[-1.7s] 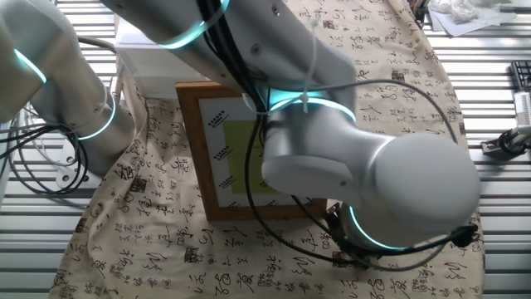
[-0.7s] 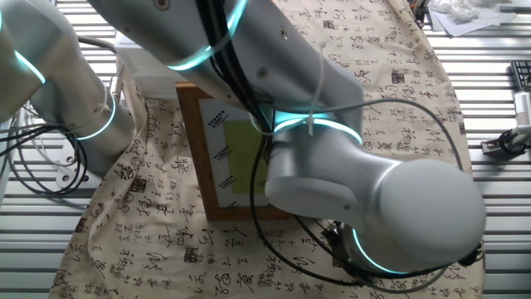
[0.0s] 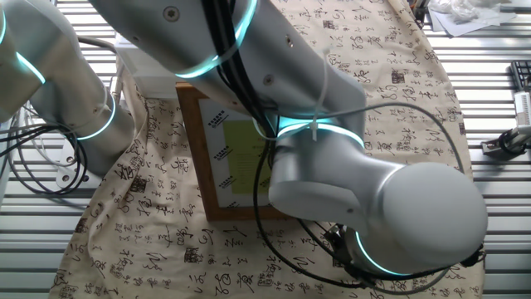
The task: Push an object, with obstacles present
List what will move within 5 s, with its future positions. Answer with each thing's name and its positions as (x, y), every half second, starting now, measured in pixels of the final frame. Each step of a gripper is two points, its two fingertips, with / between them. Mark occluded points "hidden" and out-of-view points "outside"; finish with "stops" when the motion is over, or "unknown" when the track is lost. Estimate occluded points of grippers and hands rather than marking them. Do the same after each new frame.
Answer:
gripper: (345, 258)/(345, 258) (345, 258)/(345, 258) (345, 257)/(345, 257) (345, 258)/(345, 258) (352, 263)/(352, 263) (363, 260)/(363, 260) (371, 262)/(371, 262) (374, 263)/(374, 263) (374, 264)/(374, 264) (372, 264)/(372, 264) (368, 263)/(368, 263)

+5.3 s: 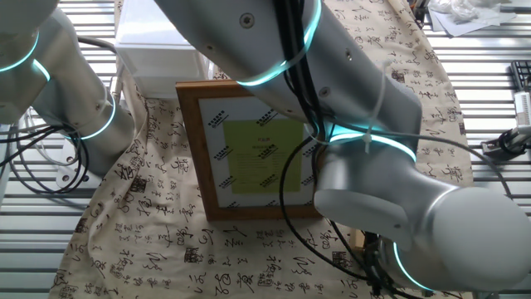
small wooden block: (373, 232) (373, 232) (373, 229) (373, 226) (373, 220) (372, 213) (371, 205) (369, 197) (367, 192) stops
gripper: (366, 260)/(366, 260) (367, 259)/(367, 259) (368, 254)/(368, 254) (371, 248)/(371, 248) (372, 241)/(372, 241) (373, 233)/(373, 233) (373, 223)/(373, 223) (371, 215)/(371, 215) (368, 212)/(368, 212) (372, 217)/(372, 217) (376, 218)/(376, 218)

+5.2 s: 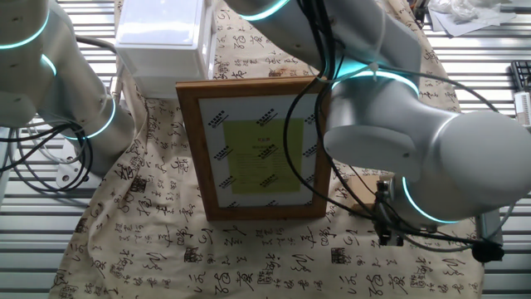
gripper: (376, 218)/(376, 218) (375, 217)/(375, 217) (373, 214)/(373, 214) (371, 212)/(371, 212) (368, 206)/(368, 206) (365, 203)/(365, 203) (364, 200)/(364, 200) (363, 199)/(363, 199) (363, 196)/(363, 196) stops

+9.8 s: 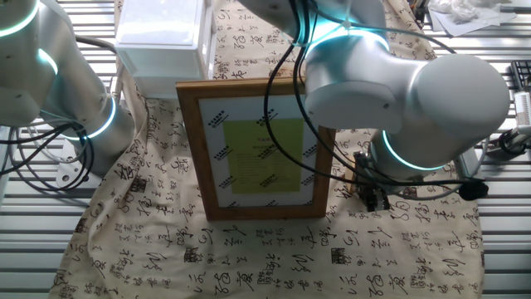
small wooden block: (365, 179) (364, 172) (364, 167) (365, 163) (364, 157) (363, 150) (361, 144) (359, 138) stops
gripper: (358, 189)/(358, 189) (360, 183)/(360, 183) (361, 173)/(361, 173) (360, 170)/(360, 170) (360, 162)/(360, 162) (361, 156)/(361, 156) (361, 150)/(361, 150) (361, 146)/(361, 146) (360, 141)/(360, 141) (360, 145)/(360, 145) (361, 153)/(361, 153)

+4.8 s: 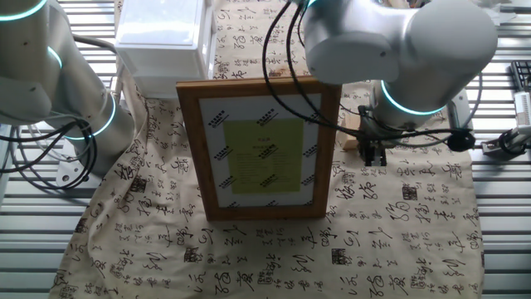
small wooden block: (358, 134) (358, 134) (358, 134) (357, 127) (356, 120) (355, 118) (354, 116) (353, 112) (351, 108) stops
gripper: (361, 150)/(361, 150) (360, 156)/(360, 156) (359, 149)/(359, 149) (358, 141)/(358, 141) (357, 133)/(357, 133) (355, 127)/(355, 127) (355, 123)/(355, 123) (353, 118)/(353, 118) (351, 113)/(351, 113) (352, 114)/(352, 114) (356, 127)/(356, 127)

